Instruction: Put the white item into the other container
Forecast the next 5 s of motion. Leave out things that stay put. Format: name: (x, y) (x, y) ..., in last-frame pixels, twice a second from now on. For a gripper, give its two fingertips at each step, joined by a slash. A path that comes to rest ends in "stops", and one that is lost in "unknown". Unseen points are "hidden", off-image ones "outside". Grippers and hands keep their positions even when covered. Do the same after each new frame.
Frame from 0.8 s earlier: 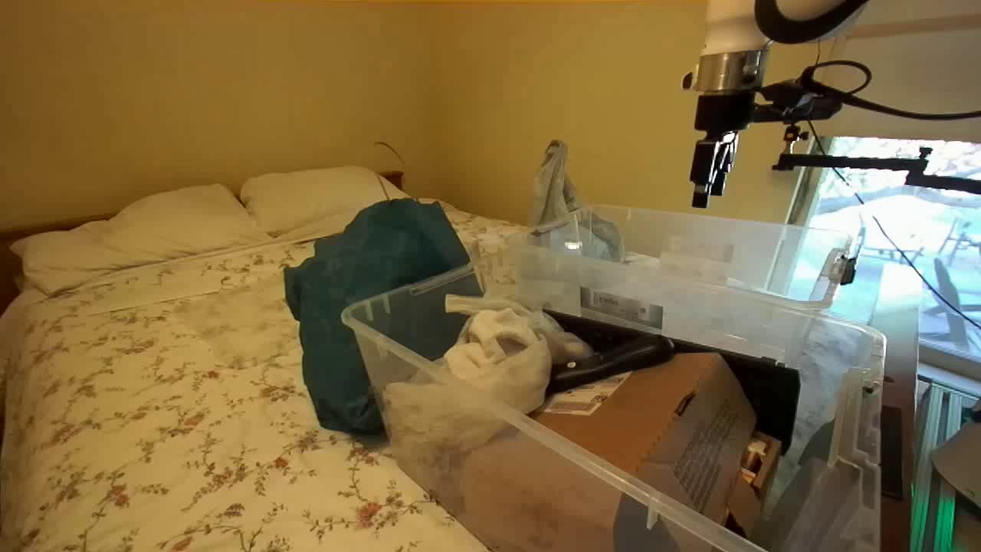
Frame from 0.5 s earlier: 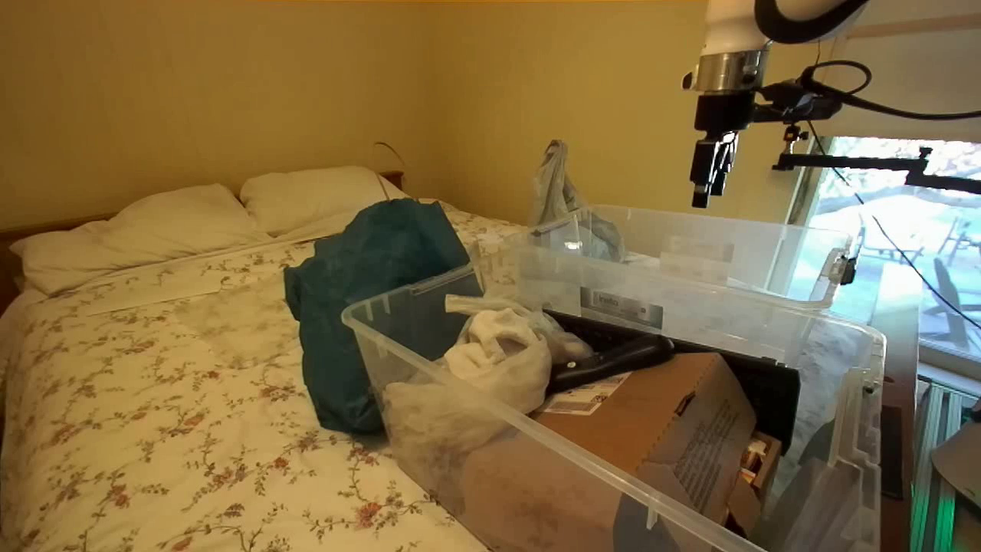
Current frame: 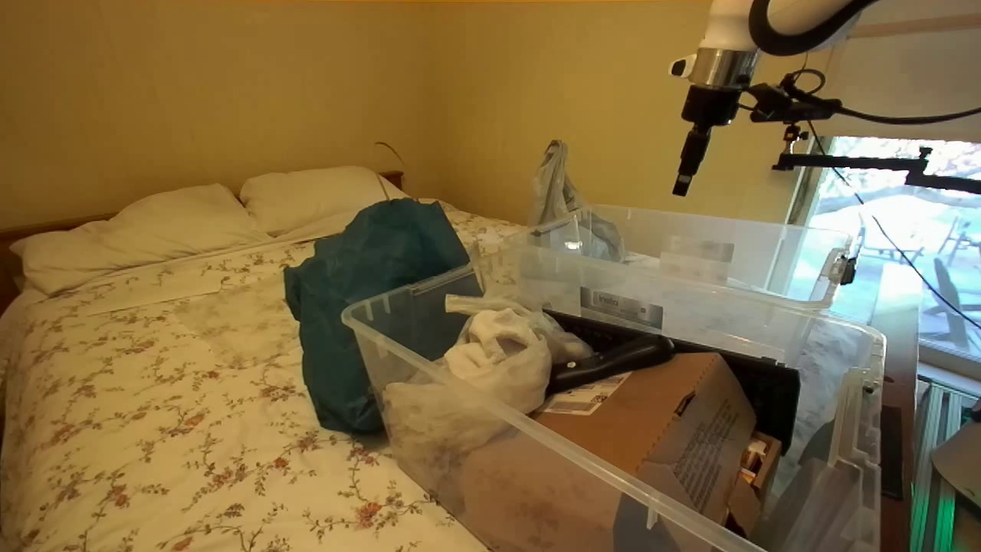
gripper: (683, 181)/(679, 194) (636, 181)/(644, 198) (615, 188)/(626, 207) (598, 204)/(623, 225) (597, 232)/(629, 250) (598, 234)/(628, 254) (567, 261)/(602, 281) (567, 268)/(601, 288) (553, 287)/(584, 307) (537, 291)/(564, 313) (537, 308)/(554, 322)

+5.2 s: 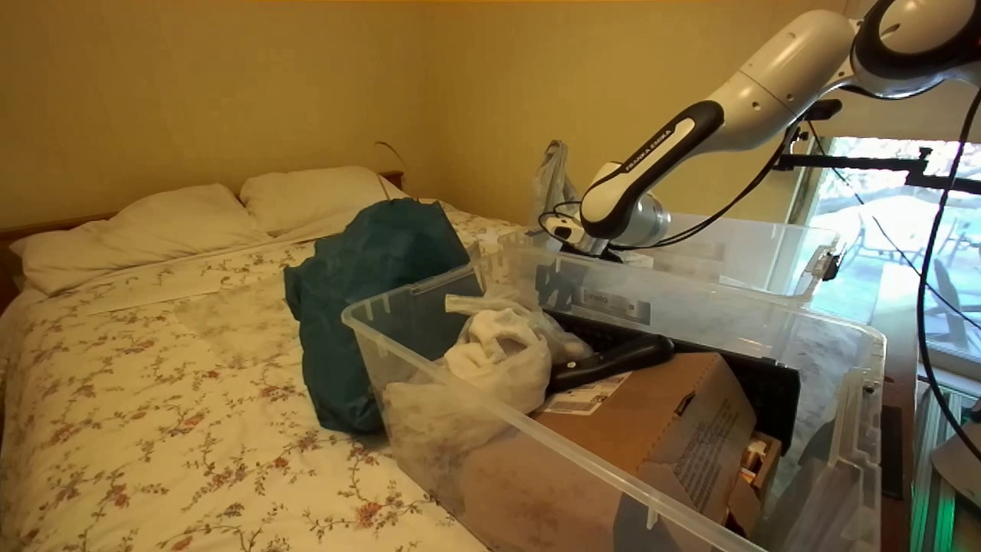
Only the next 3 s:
small white and green box: hidden hidden (565, 246) (584, 217) (621, 226) (635, 301) (555, 360)
gripper: (540, 312)/(551, 321) (547, 297)/(551, 300) (572, 232)/(576, 236) (581, 187)/(587, 192) (641, 209)/(651, 217) (655, 277)/(667, 289) (609, 289)/(646, 327)

